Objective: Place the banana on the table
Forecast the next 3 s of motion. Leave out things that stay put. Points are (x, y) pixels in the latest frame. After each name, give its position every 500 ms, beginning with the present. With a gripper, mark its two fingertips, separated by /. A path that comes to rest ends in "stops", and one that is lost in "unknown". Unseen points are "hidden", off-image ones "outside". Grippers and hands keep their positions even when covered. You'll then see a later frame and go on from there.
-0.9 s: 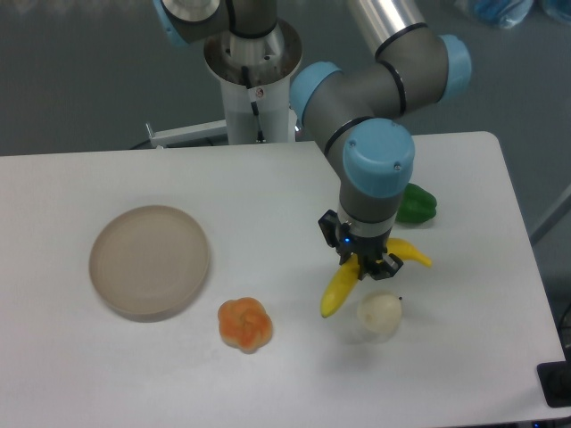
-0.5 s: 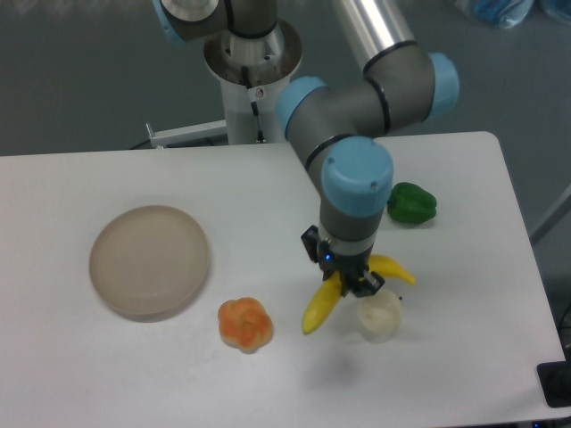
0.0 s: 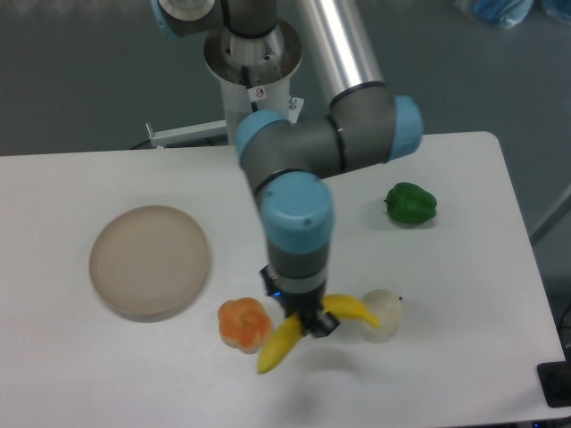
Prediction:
yellow banana: (311, 322) (227, 358) (198, 358) (182, 360) (181, 363) (181, 366) (180, 367)
gripper: (307, 322)/(307, 321) (216, 364)/(216, 363) (177, 358)/(175, 352) (178, 368)/(170, 348) (179, 370)/(160, 327) (299, 335)/(262, 298) (406, 278)/(365, 243)

